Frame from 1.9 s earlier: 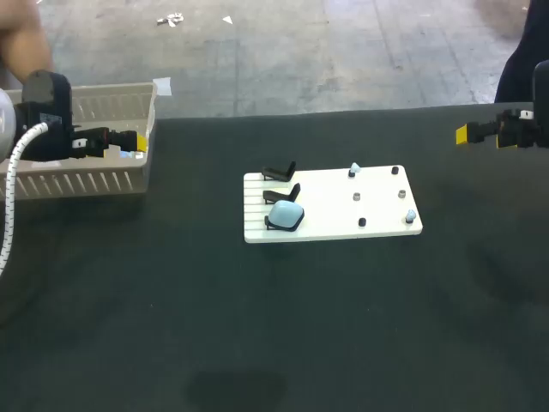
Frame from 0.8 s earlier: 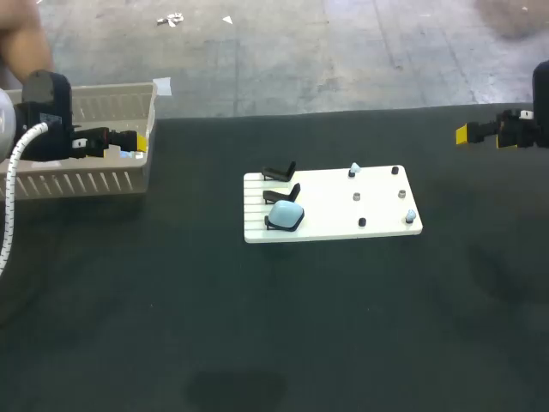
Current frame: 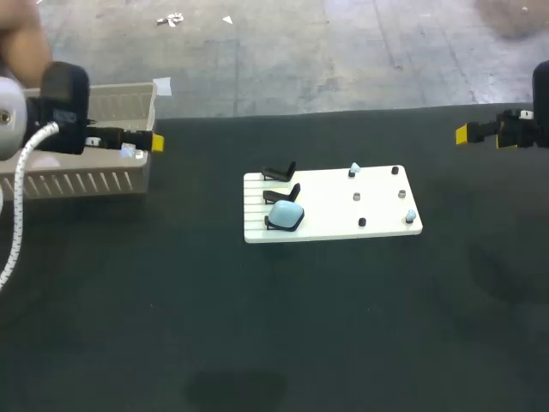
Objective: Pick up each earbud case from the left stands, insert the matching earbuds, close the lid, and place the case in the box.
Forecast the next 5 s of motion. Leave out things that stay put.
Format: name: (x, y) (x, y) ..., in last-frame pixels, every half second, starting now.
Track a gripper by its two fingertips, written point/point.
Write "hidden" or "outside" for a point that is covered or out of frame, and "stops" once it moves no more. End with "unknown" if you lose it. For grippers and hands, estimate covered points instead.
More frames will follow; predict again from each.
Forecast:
robot's left gripper: (122, 141)/(159, 145) (162, 143)/(185, 169) (197, 161)/(199, 203) (224, 181)/(232, 223) (237, 189)/(246, 230) (243, 196)/(251, 236) (261, 195)/(266, 233) (270, 197)/(276, 235) (279, 203)/(283, 234) (283, 207)/(286, 231) (285, 209)/(287, 227)

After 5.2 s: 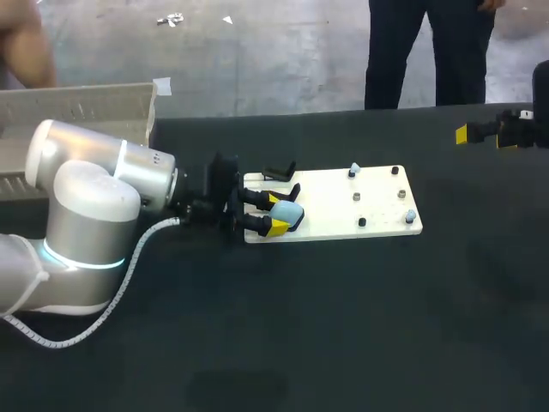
light blue earbud case: (286, 215) (286, 212) (284, 205) (289, 187) (308, 165) (329, 158) (335, 156) (329, 154) (314, 144) (307, 138) (307, 137)
robot's left gripper: (285, 210)/(287, 226) (286, 213)/(287, 222) (284, 208)/(285, 217) (286, 192)/(286, 201) (308, 163)/(310, 172) (330, 157)/(332, 167) (335, 158)/(337, 168) (332, 160)/(334, 170) (315, 149)/(316, 157) (309, 140)/(310, 150) (312, 142)/(313, 151)
robot's right gripper: (460, 139)/(498, 143) (460, 139)/(498, 143) (460, 139)/(498, 143) (439, 147)/(478, 146) (389, 162)/(425, 154) (355, 169)/(389, 160) (351, 165)/(383, 157) (352, 156)/(384, 147) (376, 169)/(415, 161) (394, 196)/(440, 184) (393, 220)/(440, 204)

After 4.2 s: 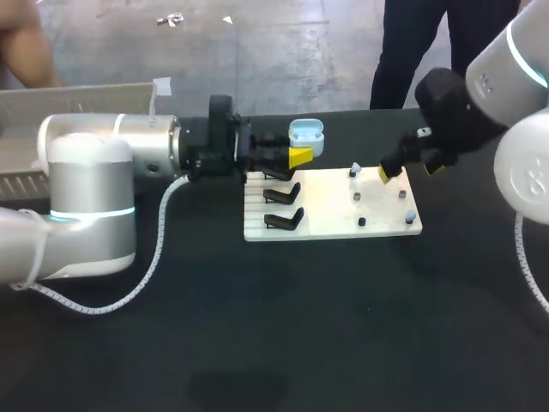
light blue earbud: (411, 215) (411, 215) (411, 215) (411, 215) (411, 215) (411, 215) (411, 215) (411, 215) (411, 212) (410, 202) (410, 195)
robot's right gripper: (386, 181)/(428, 171) (394, 205)/(441, 192) (390, 220)/(438, 203) (390, 226)/(437, 207) (390, 227)/(435, 208) (398, 225)/(425, 214) (403, 223)/(424, 214) (406, 223)/(422, 217) (409, 221)/(419, 217) (409, 214)/(418, 211) (403, 196)/(413, 193)

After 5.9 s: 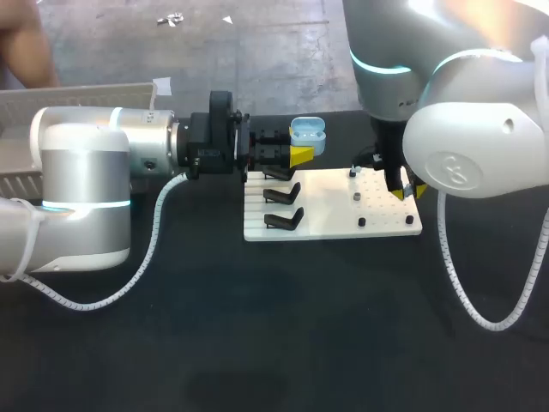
light blue earbud: (408, 191) (402, 192) (392, 184) (368, 145) (343, 122) (325, 120) (314, 126) stops
robot's right gripper: (405, 196)/(416, 193) (392, 197)/(403, 199) (390, 193)/(400, 197) (367, 153)/(377, 157) (339, 121)/(349, 124) (321, 120)/(332, 122) (315, 127)/(325, 128) stops

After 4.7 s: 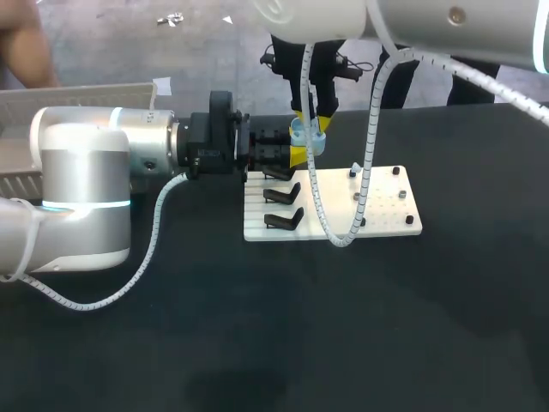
robot's right gripper: (314, 127)/(324, 129) (314, 129)/(324, 131) (314, 131)/(323, 133) (313, 133)/(323, 135) (313, 133)/(323, 135) (310, 133)/(325, 136) (295, 118)/(327, 125) (310, 132)/(372, 145) (331, 149)/(394, 164) (356, 116)/(415, 135) (366, 115)/(419, 131)

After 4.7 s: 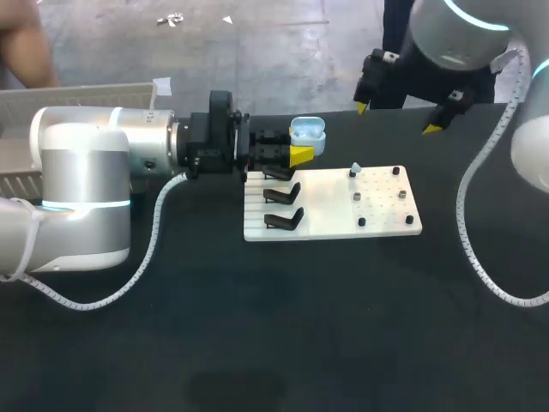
robot's right gripper: (367, 110)/(424, 128) (357, 129)/(408, 143) (342, 155)/(389, 170) (337, 161)/(381, 175) (340, 163)/(371, 174) (345, 168)/(366, 176) (348, 169)/(366, 175) (349, 170)/(362, 175) (351, 171)/(362, 175) (352, 172)/(360, 175) (358, 167)/(366, 170)

